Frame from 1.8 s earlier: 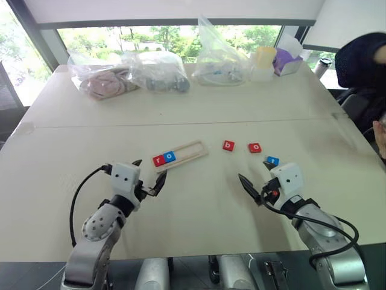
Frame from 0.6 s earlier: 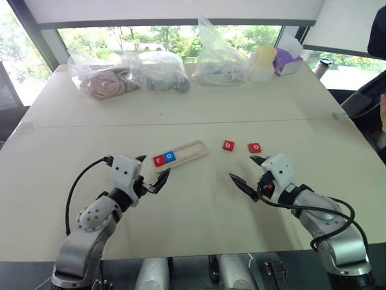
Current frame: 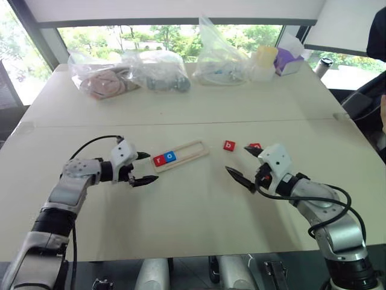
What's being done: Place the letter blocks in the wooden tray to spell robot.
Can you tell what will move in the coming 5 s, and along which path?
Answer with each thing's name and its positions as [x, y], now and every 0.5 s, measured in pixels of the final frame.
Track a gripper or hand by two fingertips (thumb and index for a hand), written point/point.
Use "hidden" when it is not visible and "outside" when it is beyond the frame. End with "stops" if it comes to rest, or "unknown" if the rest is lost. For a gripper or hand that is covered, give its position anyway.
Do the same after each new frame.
wooden tray: [180, 156] [180, 156] [181, 155] [196, 175] [207, 189] [208, 191] [205, 190] [206, 190] stops
red letter r block: [159, 160] [160, 159] [160, 159] [174, 175] [184, 186] stops
blue letter o block: [169, 156] [170, 156] [171, 156] [186, 173] [196, 186] stops
red letter b block: [229, 146] [229, 146] [229, 146] [230, 146] [230, 146] [228, 146] [223, 146] [225, 145] [225, 145] [225, 145] [240, 151]
smartphone: hidden hidden [385, 95] [381, 101] [379, 106] [377, 105] [372, 103] [376, 102] [375, 102] [373, 103] [377, 103]
left gripper: [151, 155]/[159, 176] [155, 152]/[162, 173] [160, 152]/[165, 170] [175, 166]/[177, 187] [185, 177]/[185, 200] [186, 179]/[186, 205] [170, 180]/[171, 207] [164, 161]/[172, 186] [168, 156]/[178, 181] [171, 155]/[181, 179] [175, 156]/[183, 180]
right gripper: [244, 147]/[225, 166] [244, 148]/[225, 166] [245, 147]/[225, 166] [246, 147]/[226, 166] [246, 147]/[226, 166] [246, 147]/[226, 165] [241, 145]/[222, 164] [233, 140]/[212, 155] [232, 140]/[210, 150] [232, 143]/[214, 146] [247, 152]/[232, 152]
human hand: [383, 95]/[385, 98] [380, 98]/[385, 102] [378, 100]/[384, 107] [372, 104]/[378, 111] [369, 106]/[374, 113] [367, 106]/[372, 112] [360, 103]/[366, 110] [364, 103]/[370, 110] [363, 102]/[369, 110] [361, 103]/[367, 110] [365, 104]/[371, 112]

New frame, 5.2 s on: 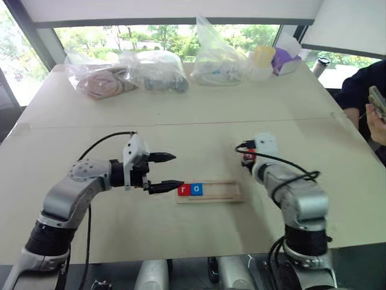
red letter b block: [250, 155] [263, 180] [268, 186] [268, 186] [268, 186] [244, 174] [219, 185] [211, 188] stops
left gripper: [177, 157]/[185, 182] [181, 160]/[186, 187] [181, 160]/[186, 188] [180, 158]/[185, 186] [178, 159]/[183, 187] [176, 159]/[182, 187] [173, 164]/[180, 193] [173, 165]/[179, 194] [173, 164]/[179, 193] stops
right gripper: [257, 156]/[243, 157] [271, 181]/[257, 182] [277, 172]/[258, 187] [273, 171]/[271, 198] [267, 176]/[265, 196] [244, 167]/[244, 181] [219, 177]/[218, 192] [211, 181]/[212, 195] [208, 180]/[209, 196] [207, 176]/[208, 197] [206, 171]/[208, 199]

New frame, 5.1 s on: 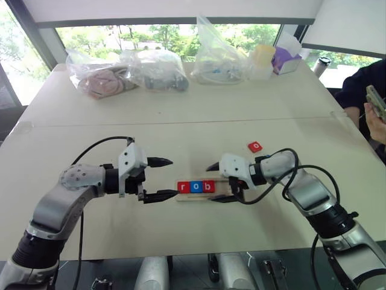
red letter o block: [255, 147] [253, 147] [254, 147] [256, 147] [259, 152] [268, 181] [269, 184] [270, 185] [269, 184] [255, 180] [234, 180]
left gripper: [173, 162]/[180, 192] [176, 162]/[183, 192] [179, 163]/[185, 193] stops
right gripper: [206, 170]/[207, 199] [240, 134]/[225, 151] [259, 138]/[239, 146] [263, 142]/[246, 147] [267, 149]/[253, 153] [275, 181]/[261, 182] [278, 171]/[258, 185] [274, 167]/[269, 193] [268, 174]/[268, 196] [255, 173]/[255, 187] [234, 172]/[234, 188]

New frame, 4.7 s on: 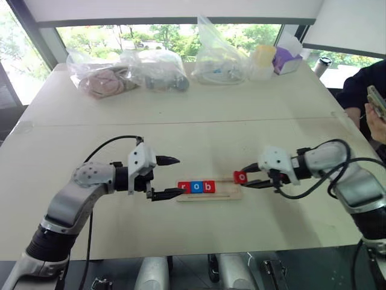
red letter o block: [240, 177] [229, 182] [223, 185] stops
blue letter t block: hidden hidden [271, 162] [271, 162] [271, 162] [271, 163] [271, 162] [270, 161] [268, 174] [268, 183] [268, 183]
right gripper: [241, 170]/[241, 185] [230, 174]/[230, 189] [223, 177]/[223, 192] [221, 176]/[222, 196] [220, 172]/[222, 199] [258, 131]/[238, 147] [277, 153]/[252, 162] [277, 158]/[259, 161] [276, 172]/[261, 174] [275, 173]/[257, 181] [272, 168]/[260, 189]

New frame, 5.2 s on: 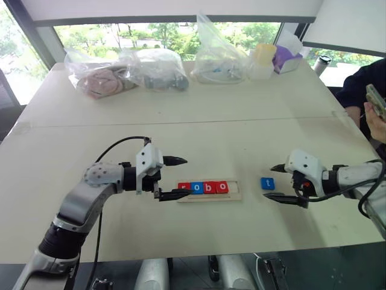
blue letter t block: [268, 183] [268, 183] [247, 175] [235, 187] [235, 185] [236, 186] [234, 184] stops
right gripper: [270, 169]/[263, 195] [267, 175]/[264, 191] [247, 168]/[245, 182] [234, 181]/[234, 195] [233, 178]/[233, 193] [234, 179]/[234, 193] [232, 177]/[233, 192] [231, 176]/[231, 191] [232, 177]/[233, 192] [231, 177]/[231, 192] [231, 166]/[231, 192]

